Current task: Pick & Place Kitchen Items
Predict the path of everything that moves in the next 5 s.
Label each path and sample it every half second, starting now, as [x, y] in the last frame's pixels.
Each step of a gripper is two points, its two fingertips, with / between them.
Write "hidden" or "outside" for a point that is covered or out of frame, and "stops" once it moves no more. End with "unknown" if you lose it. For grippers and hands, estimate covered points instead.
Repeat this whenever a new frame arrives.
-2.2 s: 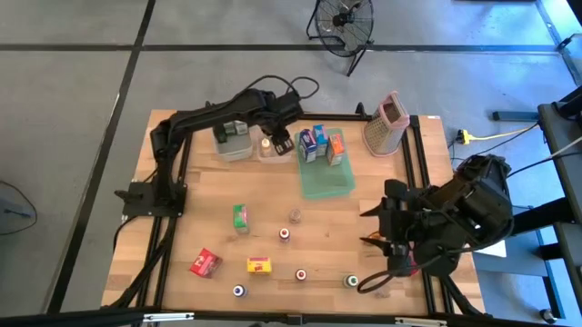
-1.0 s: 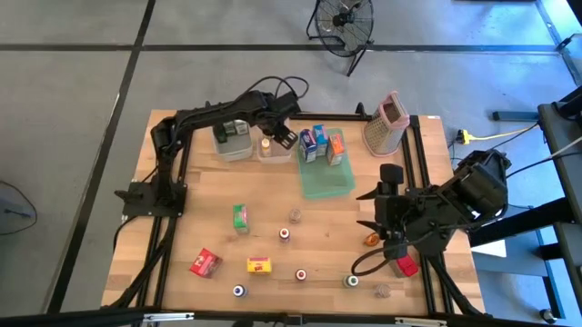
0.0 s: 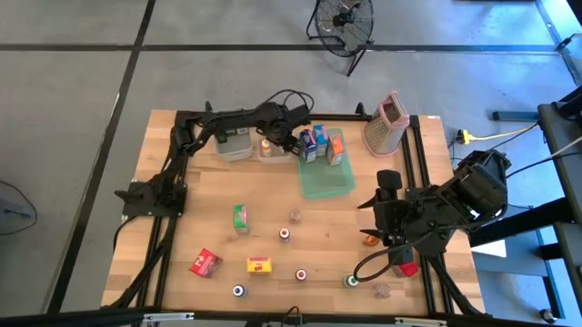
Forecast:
robot's left gripper: [281, 142]/[287, 146] [281, 142]/[288, 146] [280, 141]/[287, 146] [280, 139]/[288, 146] [269, 131]/[278, 140] [236, 156]/[240, 169] [207, 171]/[207, 184] stops
robot's right gripper: [361, 230]/[358, 208] [361, 230]/[358, 208] [361, 230]/[358, 208] [361, 229]/[358, 208] [360, 228]/[358, 206] [359, 228]/[357, 207] [359, 228]/[357, 207] [358, 228]/[357, 207] [351, 213]/[354, 192] [342, 184]/[349, 164] [340, 182]/[348, 164]

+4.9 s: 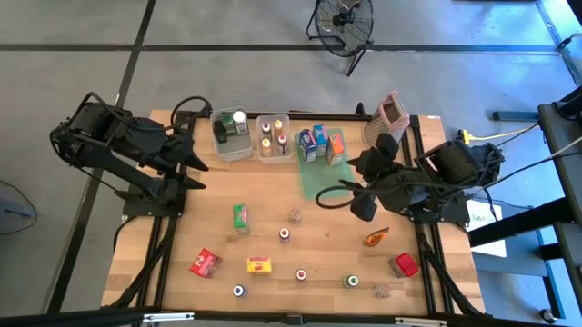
robot's right gripper: [340, 180]/[348, 162] [336, 185]/[345, 169] [325, 189]/[334, 172] [326, 195]/[335, 178] [332, 198]/[340, 181] [336, 208]/[342, 190] [337, 213]/[343, 194] [339, 212]/[343, 193] [345, 207]/[348, 187] [348, 213]/[350, 192] [352, 224]/[353, 203]

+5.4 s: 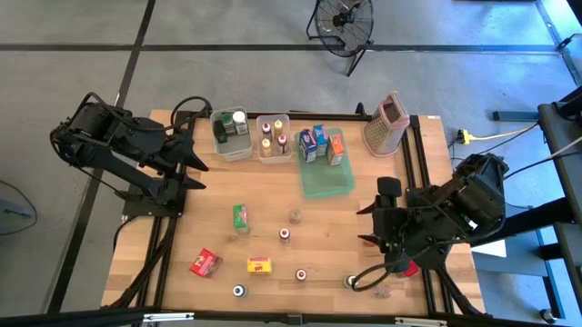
robot's left gripper: [208, 172]/[206, 188] [208, 172]/[206, 188] [208, 171]/[206, 187] [217, 160]/[214, 178] [223, 187]/[211, 203] [227, 196]/[216, 211] [228, 210]/[219, 227] [224, 211]/[221, 230] [227, 207]/[223, 226] [234, 210]/[229, 229] [235, 213]/[230, 232]
robot's right gripper: [359, 236]/[358, 214] [361, 239]/[359, 217] [353, 221]/[354, 200] [347, 217]/[353, 197] [333, 225]/[340, 206] [329, 229]/[337, 211] [334, 235]/[339, 216] [347, 258]/[346, 238] [353, 273]/[360, 255] [355, 284]/[367, 262] [393, 275]/[408, 253]

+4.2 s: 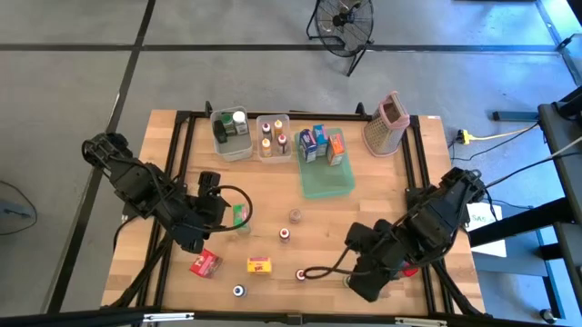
clear container with red lid: [404, 265] hidden [403, 263] [403, 264] [402, 264] [400, 263] [401, 263] [403, 265] [386, 254] [350, 234] [333, 226]
robot's left gripper: [230, 208]/[225, 226] [234, 211]/[229, 229] [235, 213]/[230, 232] [238, 216]/[234, 235] [238, 214]/[235, 233] [239, 210]/[237, 230] [240, 209]/[237, 229] [241, 208]/[237, 227] [247, 187]/[249, 206] [290, 208]/[288, 226] [313, 216]/[312, 233]
robot's right gripper: [354, 279]/[363, 259] [376, 295]/[387, 269] [398, 272]/[412, 251] [402, 275]/[417, 256] [400, 272]/[415, 254] [396, 277]/[409, 261] [399, 276]/[408, 265] [406, 278]/[414, 268] [387, 267]/[393, 255] [344, 245]/[344, 230] [330, 241]/[331, 225]

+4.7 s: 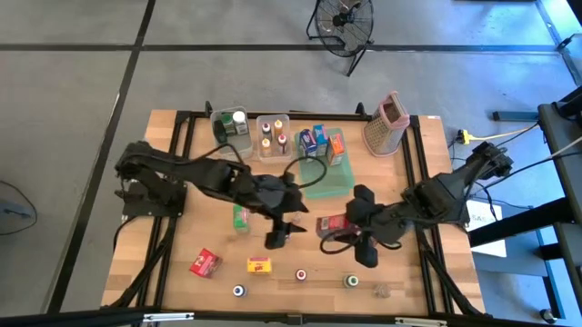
clear container with red lid: [335, 226] [332, 226] [330, 227] [327, 227] [327, 227] [326, 227] [322, 218] [317, 206] [312, 195] [295, 186] [275, 176]
robot's left gripper: [307, 213]/[305, 231] [313, 218]/[311, 235] [320, 216]/[319, 234] [322, 218]/[320, 239] [324, 218]/[321, 239] [323, 218]/[321, 239] [324, 220]/[322, 236] [321, 220]/[320, 235] [310, 197]/[310, 213] [286, 165]/[285, 185] [269, 167]/[268, 190]
robot's right gripper: [335, 239]/[336, 224] [330, 240]/[330, 224] [329, 238]/[329, 222] [329, 237]/[329, 221] [328, 237]/[328, 222] [328, 237]/[328, 222] [328, 237]/[328, 222] [328, 241]/[329, 218] [339, 221]/[345, 198] [326, 215]/[325, 185] [330, 197]/[327, 169]

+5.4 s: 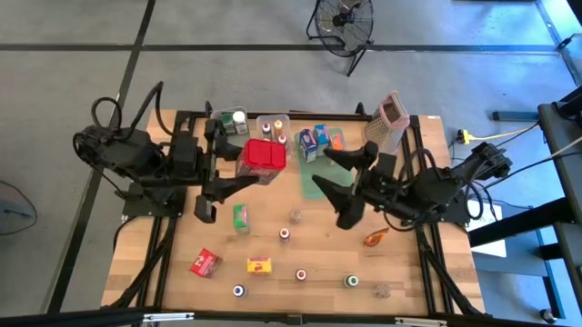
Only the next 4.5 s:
clear container with red lid: [261, 161] [279, 161] [297, 161] [311, 161] [311, 165] [312, 168] [313, 172] [318, 176] [316, 183] [311, 190]
robot's left gripper: [259, 157]/[258, 179] [272, 148]/[273, 170] [298, 153]/[300, 175] [307, 151]/[310, 174] [313, 156]/[315, 178] [315, 158]/[316, 181] [305, 153]/[310, 179] [287, 144]/[293, 170] [281, 162]/[284, 183] [285, 165]/[289, 187]
robot's right gripper: [312, 176]/[323, 151] [316, 164]/[326, 130] [319, 180]/[324, 140] [317, 181]/[322, 142] [316, 179]/[318, 152] [314, 184]/[315, 163] [312, 186]/[314, 166] [324, 185]/[326, 167] [313, 195]/[314, 180] [313, 200]/[314, 184]

